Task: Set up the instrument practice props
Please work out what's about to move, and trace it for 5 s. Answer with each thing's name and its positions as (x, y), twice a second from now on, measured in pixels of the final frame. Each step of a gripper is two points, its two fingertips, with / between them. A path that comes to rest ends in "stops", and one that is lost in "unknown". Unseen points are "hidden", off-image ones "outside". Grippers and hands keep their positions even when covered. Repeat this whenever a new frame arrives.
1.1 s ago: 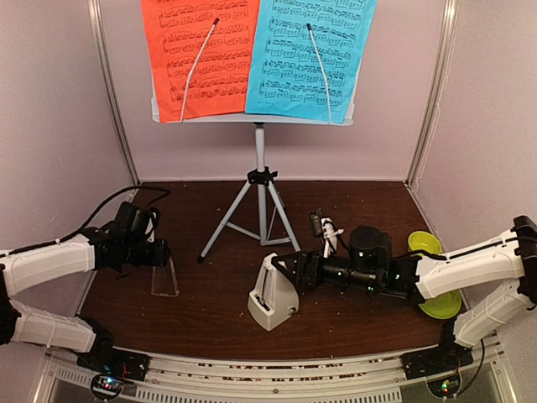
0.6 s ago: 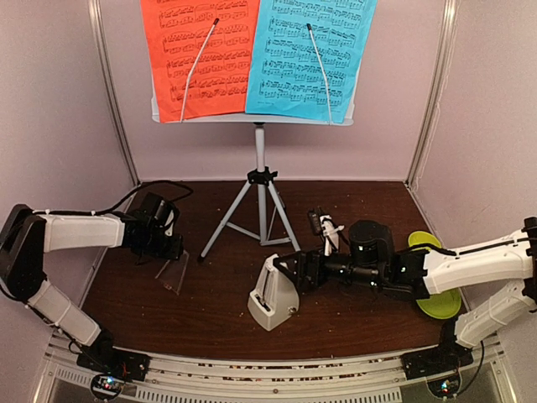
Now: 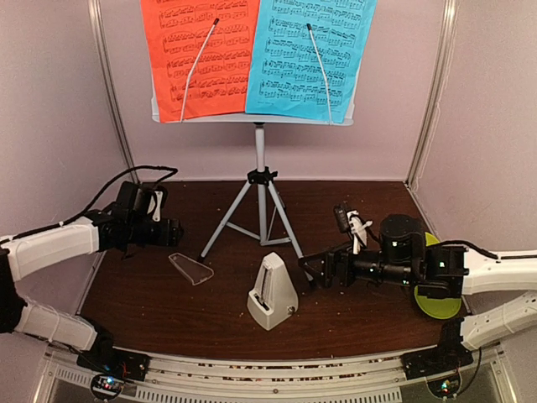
white metronome: (273, 293) (273, 293) (270, 291) (258, 281) (266, 279) (269, 278) stops
robot's left gripper: (159, 230)/(182, 233) (190, 258)/(206, 266) (211, 276)/(225, 285) (221, 281)/(234, 289) (237, 287)/(249, 294) (238, 286)/(251, 294) (236, 282)/(250, 290) (234, 280)/(248, 288) (231, 278)/(245, 286) (227, 274)/(243, 283) (210, 262)/(228, 271)
robot's right gripper: (300, 262)/(322, 253) (311, 300)/(323, 294) (293, 299)/(301, 296) (274, 271)/(282, 268) (289, 265)/(304, 260) (283, 271)/(305, 260) (266, 263)/(286, 254) (270, 262)/(282, 257) (275, 266)/(289, 261) (283, 261)/(298, 256) (313, 269)/(328, 264)

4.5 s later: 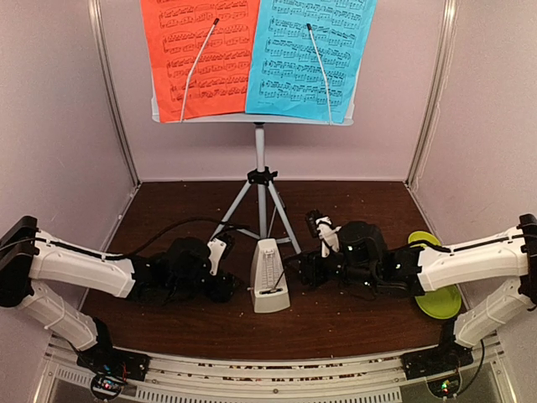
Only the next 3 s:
robot's left gripper: (226, 273)/(242, 283) (207, 262)/(226, 270) (175, 248)/(195, 254) (166, 224)/(193, 231) (164, 240)/(193, 245) (169, 254)/(199, 258) (174, 249)/(204, 251)
robot's right gripper: (286, 261)/(301, 255) (314, 269)/(330, 264) (328, 236)/(354, 230) (352, 219)/(378, 215) (354, 251)/(379, 247) (352, 263)/(377, 260) (347, 263)/(372, 261)

